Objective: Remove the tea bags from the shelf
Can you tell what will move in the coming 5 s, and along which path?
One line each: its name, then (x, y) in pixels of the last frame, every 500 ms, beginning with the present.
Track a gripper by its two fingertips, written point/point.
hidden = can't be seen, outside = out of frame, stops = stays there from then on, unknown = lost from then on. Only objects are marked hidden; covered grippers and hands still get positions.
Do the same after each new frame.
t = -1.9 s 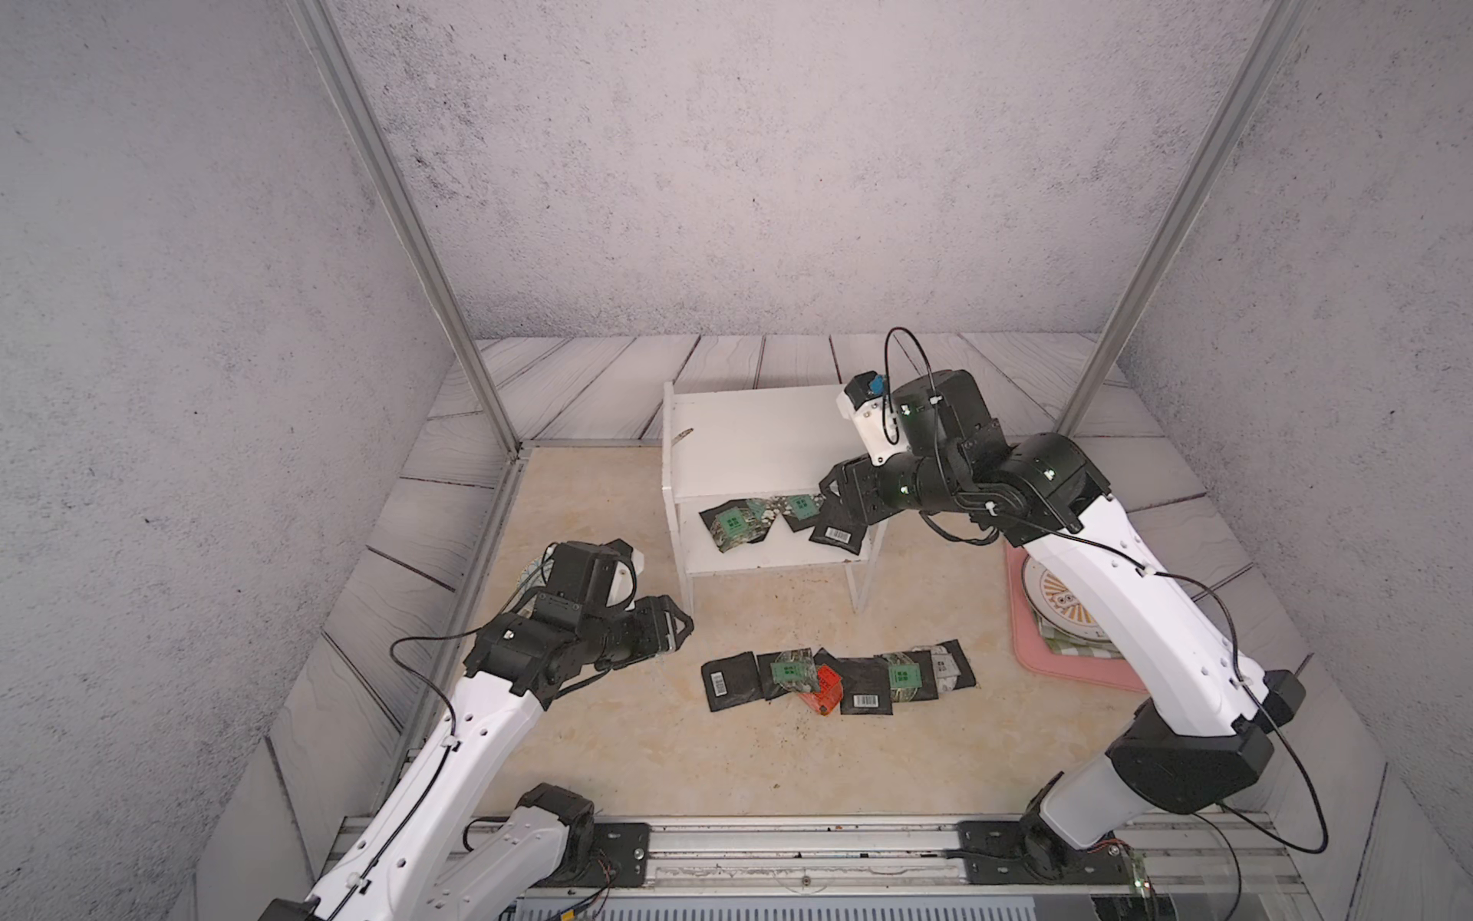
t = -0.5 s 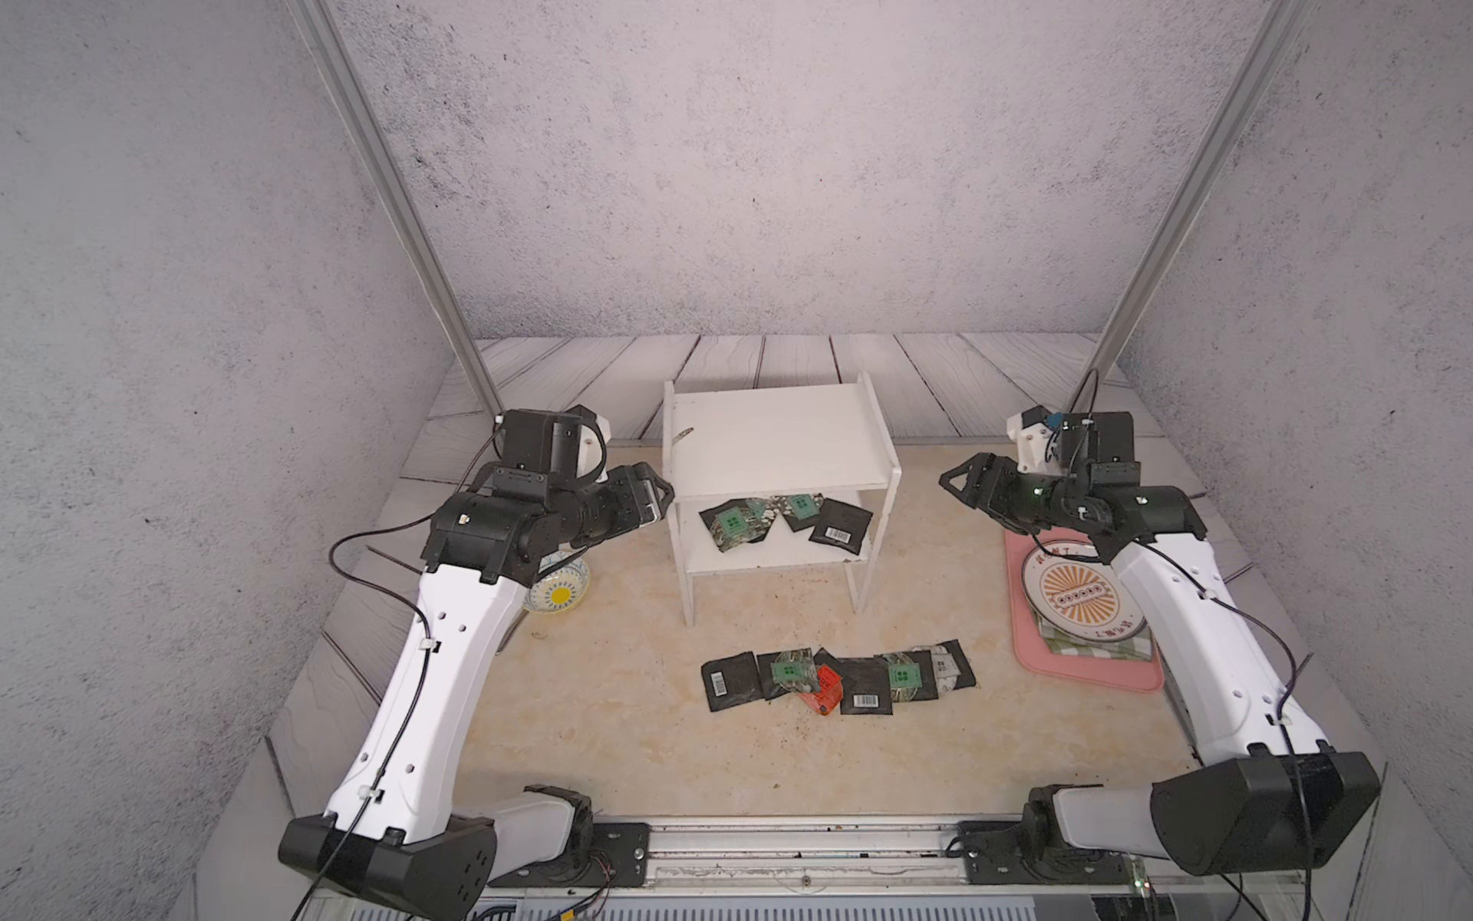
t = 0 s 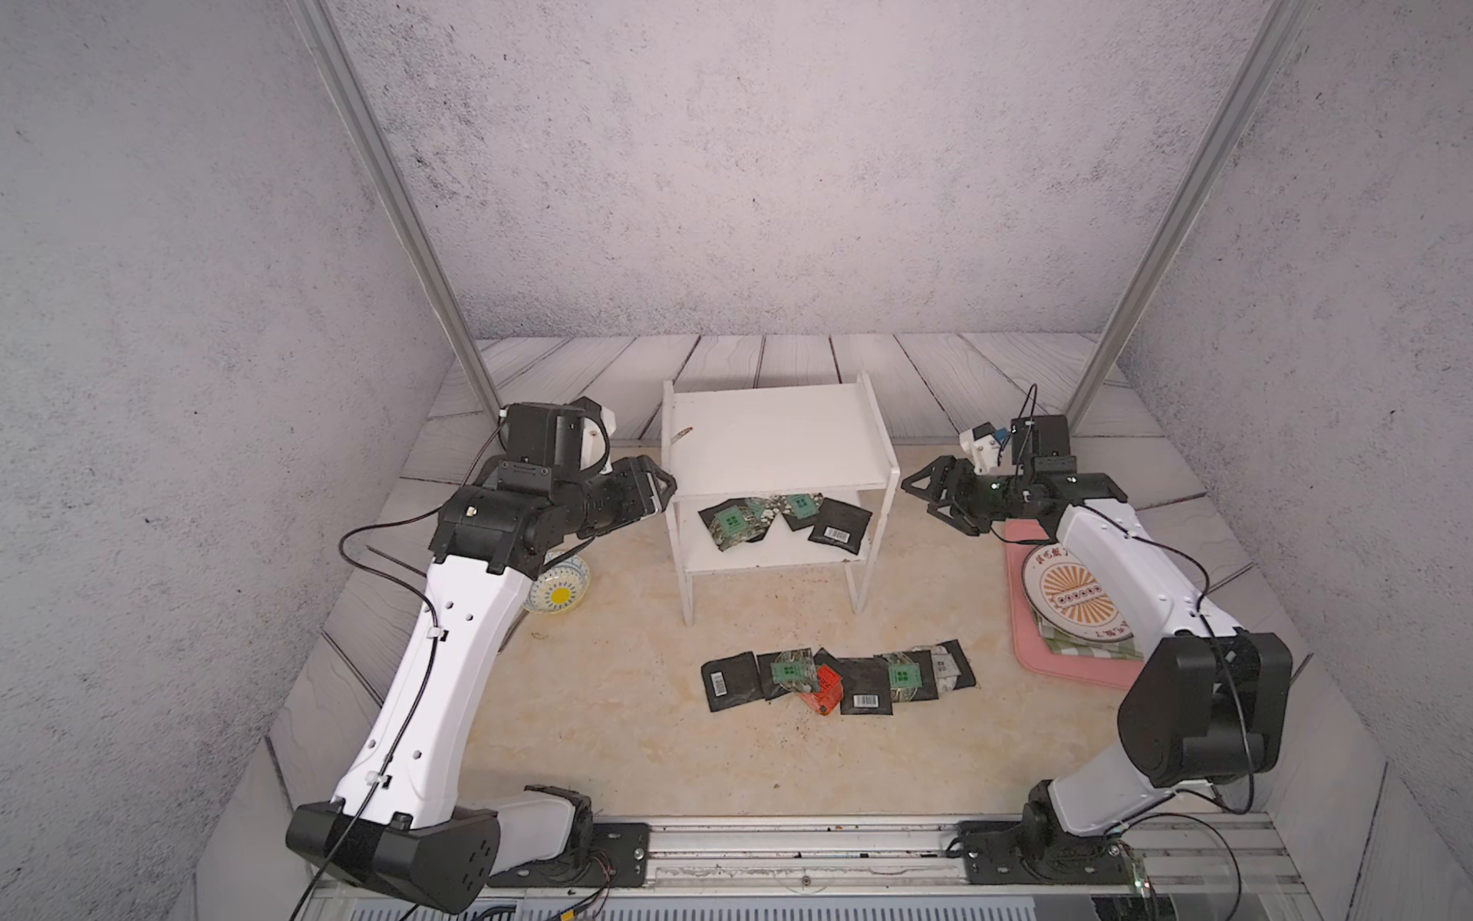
black tea bag with barcode: (840, 525) (840, 525) (838, 525) (840, 523) (854, 520) (870, 516) (909, 527) (941, 548) (960, 588) (979, 628) (988, 651)
robot's left gripper: (639, 497)/(672, 484) (641, 494)/(673, 481) (645, 495)/(675, 483) (646, 495)/(675, 483) (646, 495)/(675, 483) (646, 495)/(675, 483) (645, 495)/(676, 482) (647, 495)/(684, 480) (651, 498)/(687, 483) (651, 518)/(686, 504) (652, 526)/(687, 512)
robot's right gripper: (903, 484)/(928, 508) (859, 508)/(884, 530) (845, 515)/(866, 534) (848, 516)/(860, 526) (863, 512)/(868, 517) (886, 506)/(888, 508) (928, 502)/(930, 504) (962, 531)/(965, 533) (994, 617)/(996, 620) (999, 641)/(1003, 645) (1002, 633)/(1021, 651)

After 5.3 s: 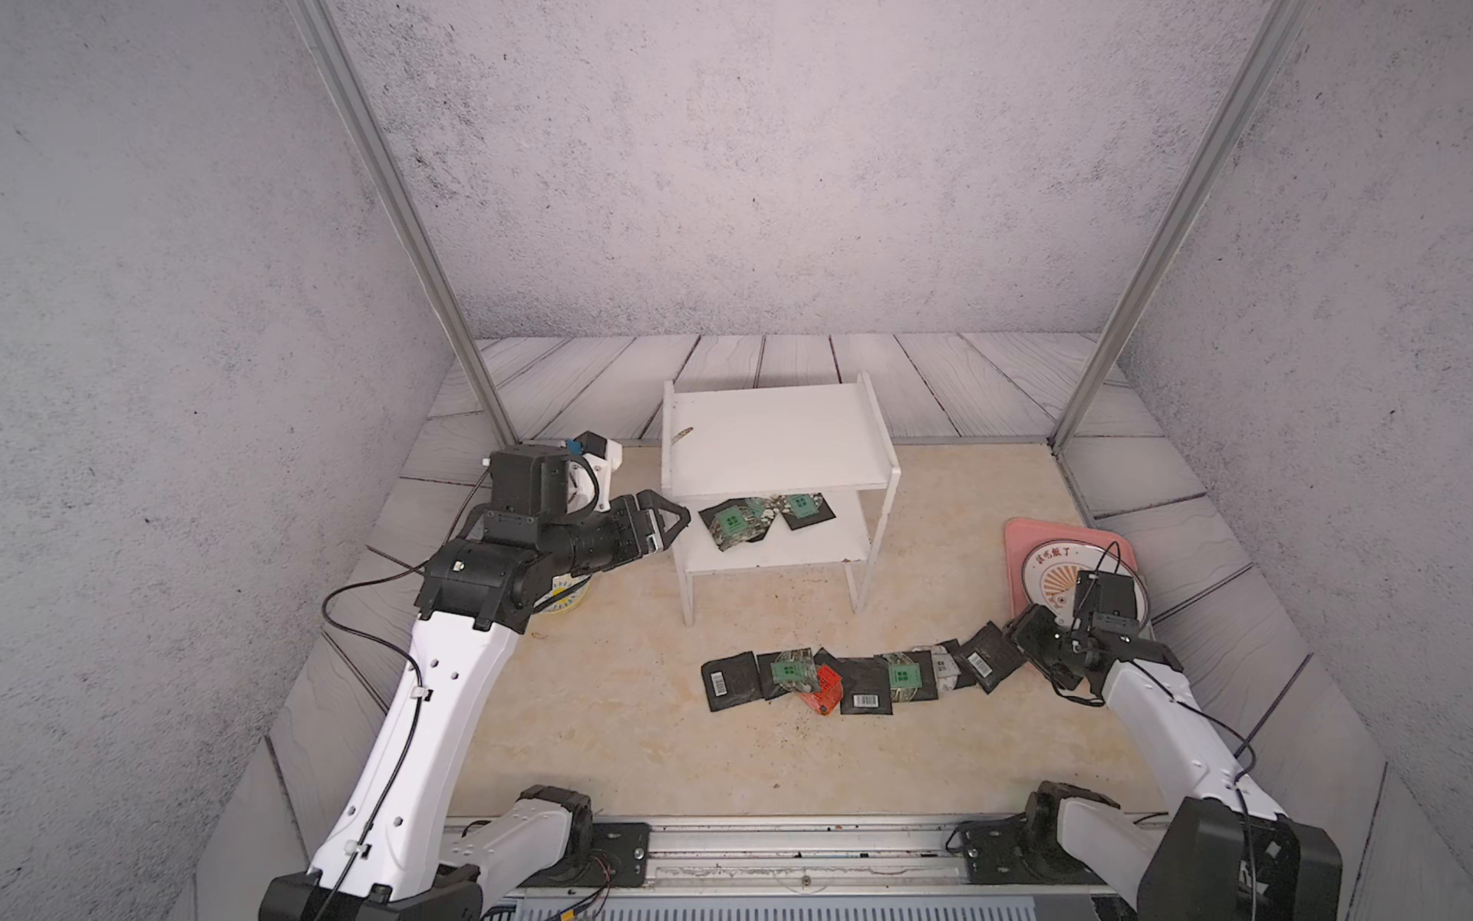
robot's left gripper: (653, 530)/(688, 516) (649, 536)/(685, 523) (648, 558)/(683, 545) (636, 569)/(666, 556) (619, 575)/(648, 556) (624, 564)/(653, 541) (650, 550)/(678, 522) (682, 529)/(706, 502) (701, 536)/(724, 513) (690, 537)/(706, 522) (680, 537)/(697, 522)
robot's right gripper: (1007, 628)/(1036, 655) (1000, 616)/(1030, 644) (968, 585)/(997, 606) (958, 497)/(983, 508) (915, 468)/(935, 474) (898, 468)/(911, 470) (889, 470)/(902, 472) stops

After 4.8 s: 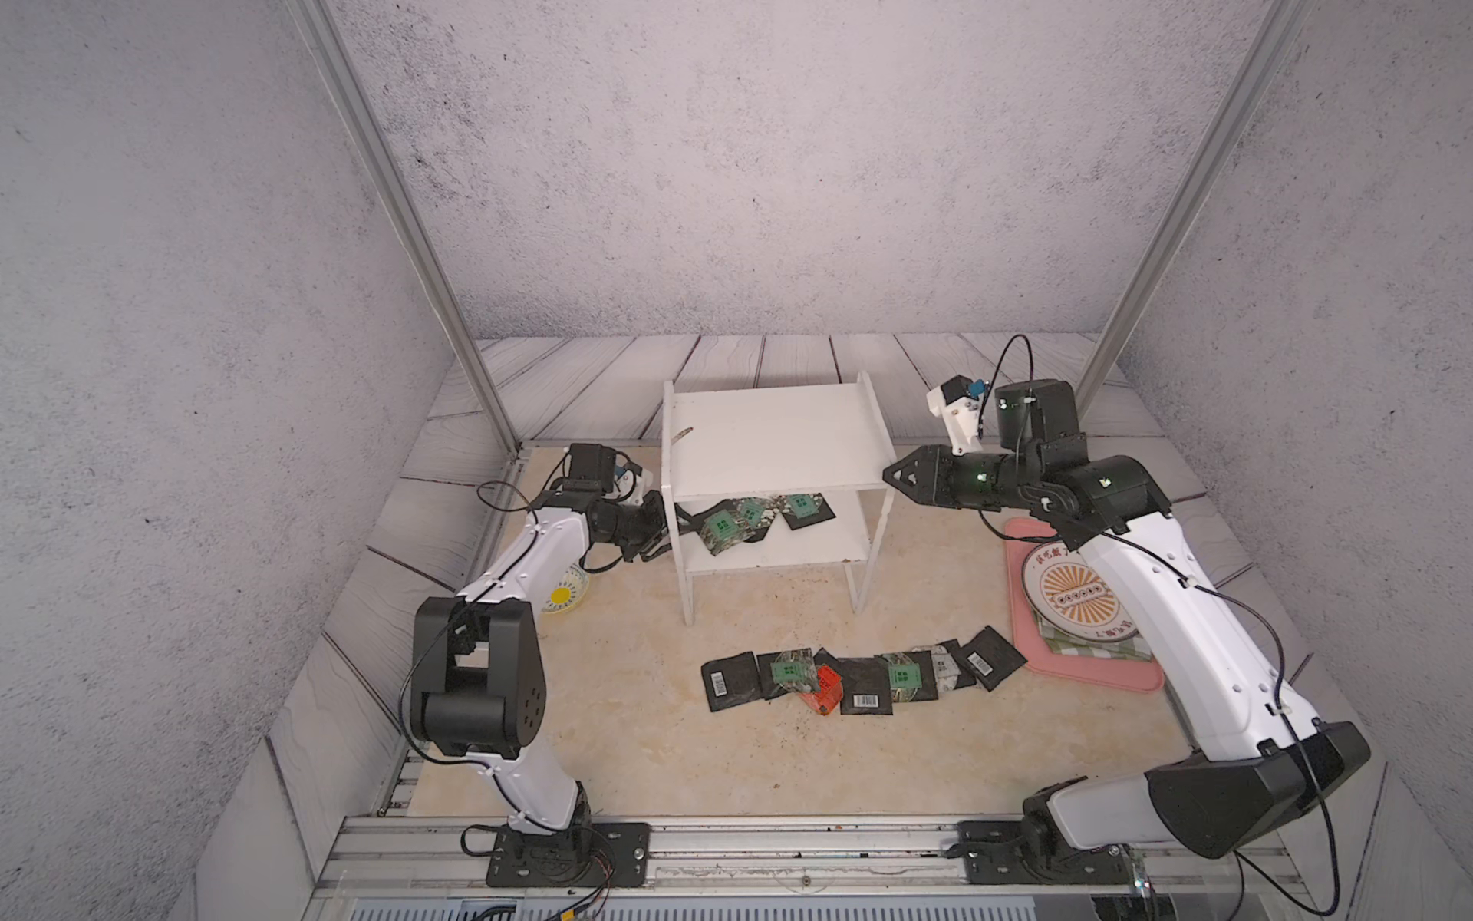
green and black tea bag: (720, 527) (719, 527) (719, 528) (710, 530) (704, 532) (704, 532) (699, 535) (683, 541) (640, 548) (646, 618) (673, 664)
robot's left gripper: (683, 539)/(699, 524) (682, 534)/(707, 512) (692, 539)/(713, 521) (675, 542)/(691, 529) (669, 540)/(683, 528) (679, 531)/(701, 512) (682, 534)/(693, 525) (666, 528)/(666, 527) (626, 529)/(627, 528) (632, 604)/(633, 603) (665, 652)/(666, 651)

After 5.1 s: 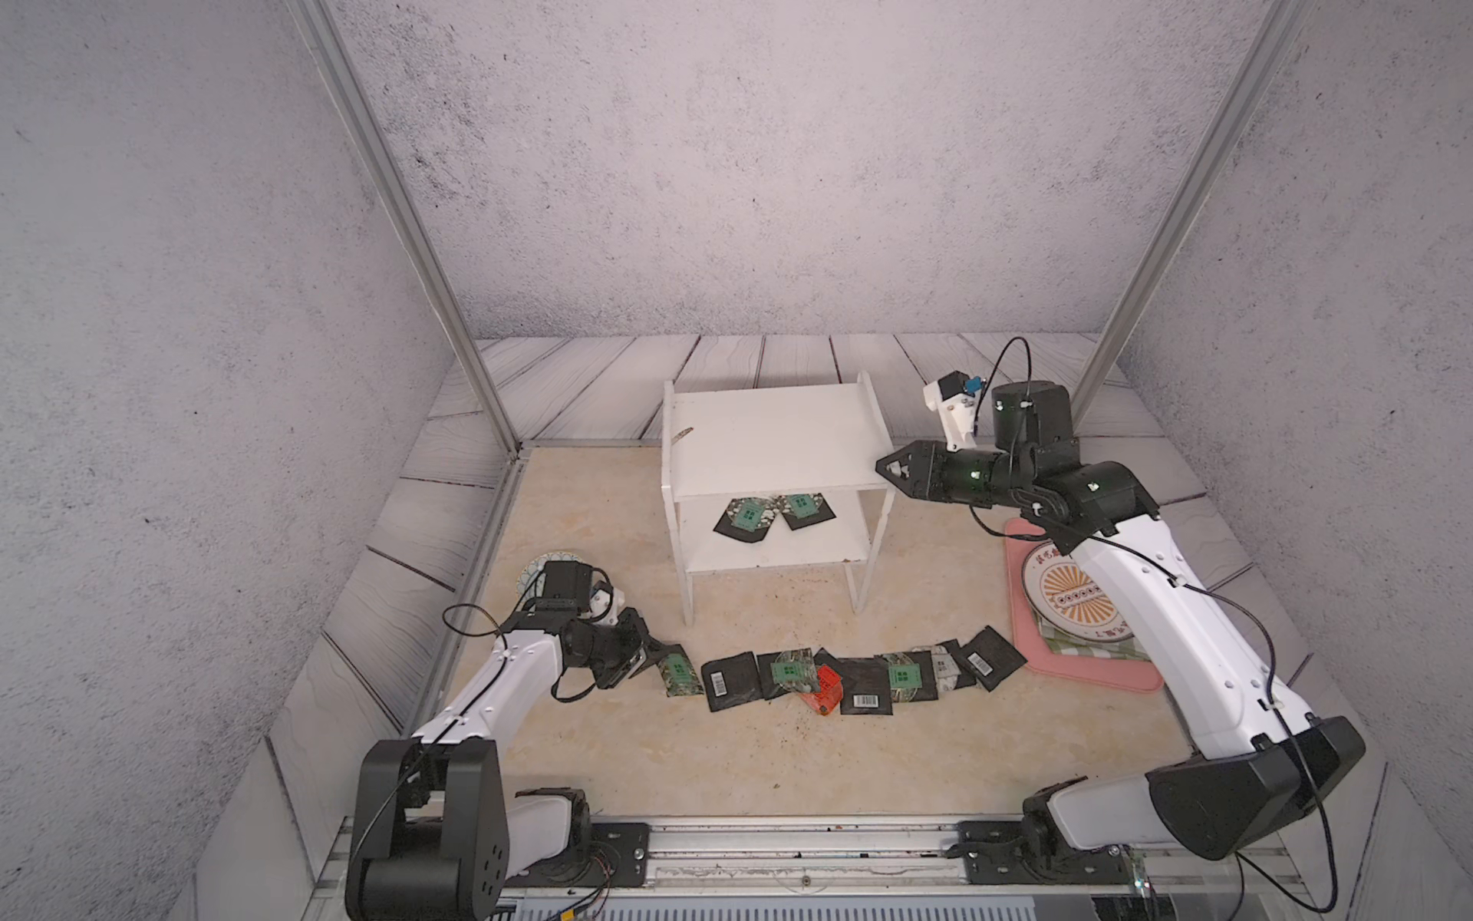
green and black tea bag: (746, 518) (746, 518) (746, 518) (746, 518) (746, 518) (746, 518) (746, 518) (746, 518) (739, 520) (711, 530) (709, 532)
robot's left gripper: (667, 653)/(668, 652) (673, 658)/(679, 652) (651, 663)/(675, 642) (632, 641)/(662, 617) (620, 612)/(658, 579) (640, 563)/(672, 530) (669, 537)/(697, 504) (704, 542)/(731, 510) (706, 545)/(733, 520) (663, 553)/(690, 529) (671, 549)/(702, 524)

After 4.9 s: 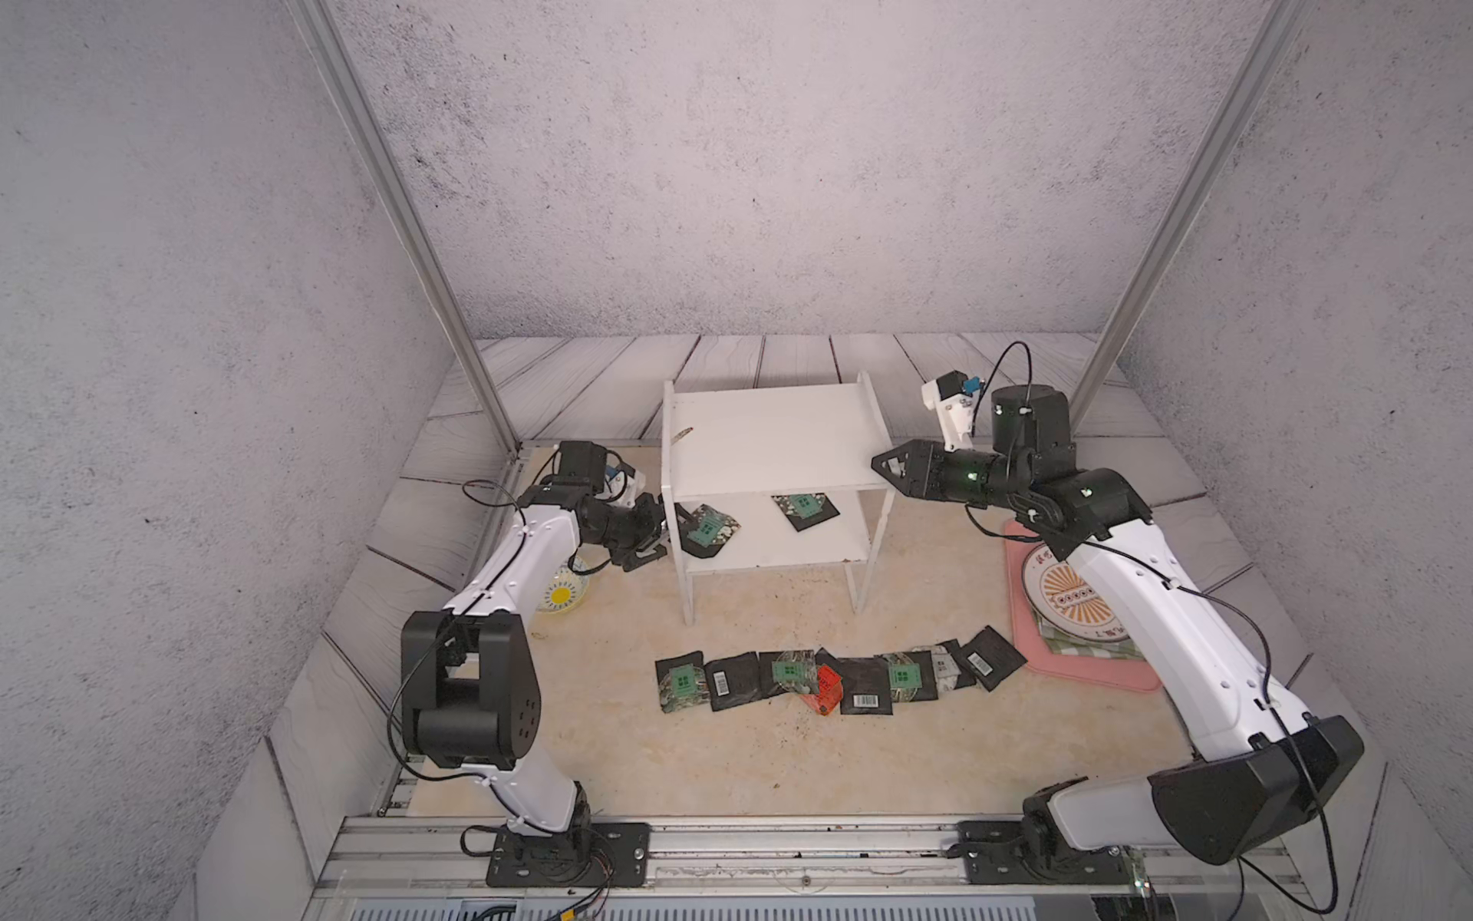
green and black tea bag: (709, 532) (709, 532) (690, 532) (662, 530) (636, 552) (631, 596) (635, 650) (635, 660) (635, 670) stops
robot's left gripper: (667, 551)/(699, 525) (682, 551)/(702, 536) (665, 551)/(676, 541) (650, 541)/(651, 540) (626, 555)/(627, 554) (626, 599)/(627, 598) (628, 661)/(629, 660) (623, 678)/(624, 677) (606, 691)/(621, 673) (598, 677)/(619, 652) (587, 615)/(618, 588)

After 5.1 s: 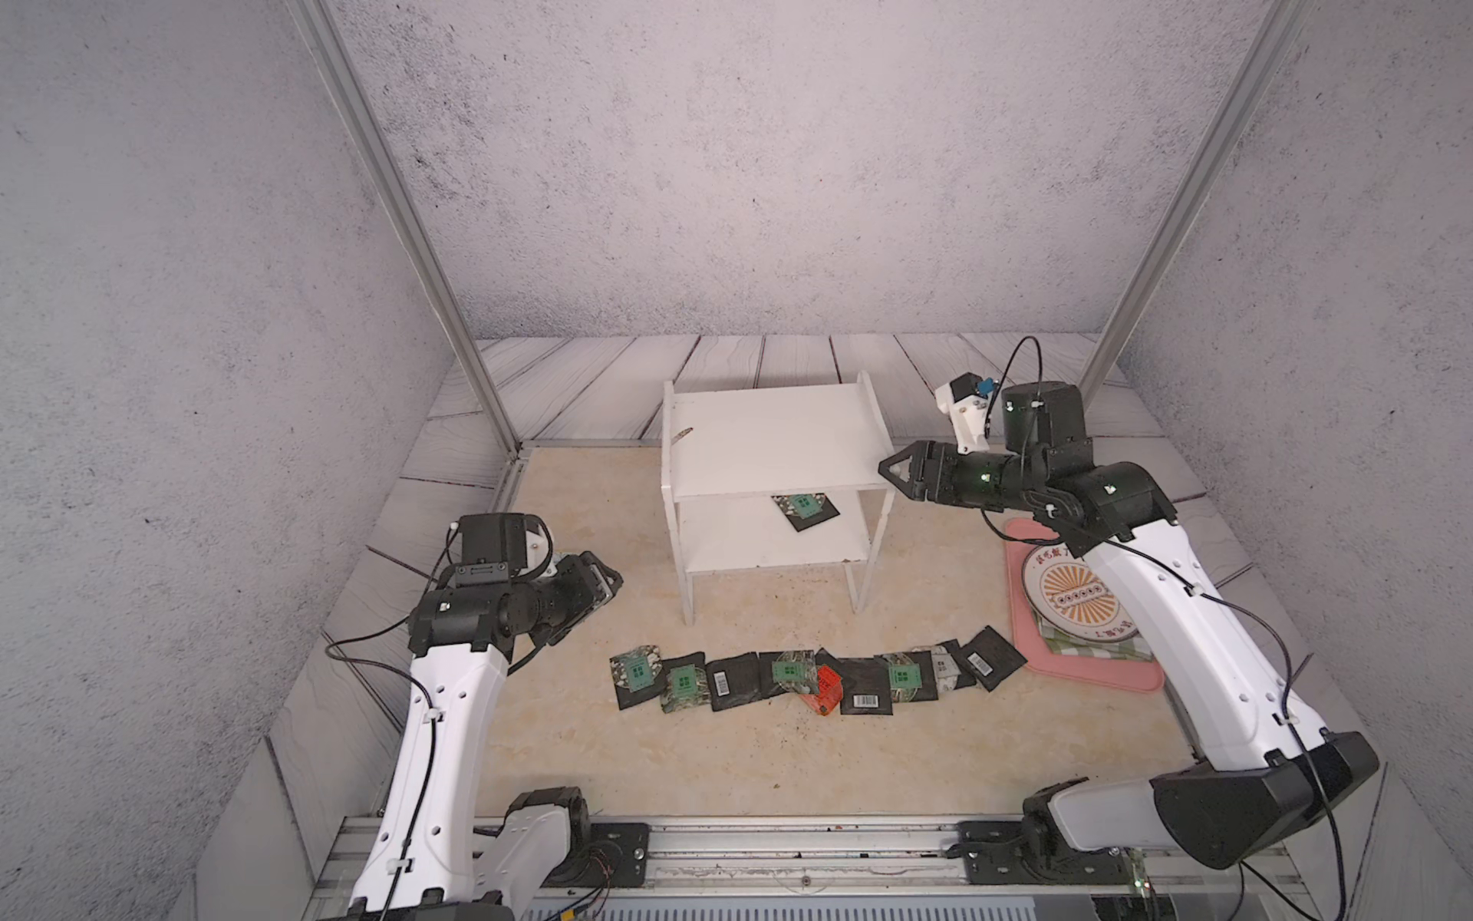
green and black tea bag: (803, 507) (803, 507) (803, 507) (803, 507) (803, 507) (803, 507) (809, 506) (835, 502) (846, 505) (852, 506) (879, 500)
robot's left gripper: (588, 606)/(621, 579) (604, 563)/(640, 538) (618, 566)/(650, 540) (628, 565)/(658, 541) (632, 570)/(662, 545) (635, 574)/(665, 549) stops
robot's right gripper: (881, 467)/(912, 473) (938, 454)/(974, 471) (929, 473)/(961, 497) (882, 484)/(908, 511) (832, 492)/(857, 516) (812, 507)/(838, 527) (816, 508)/(839, 524) (847, 507)/(867, 522) (859, 508)/(873, 518) (872, 513)/(876, 516) (901, 495)/(902, 496)

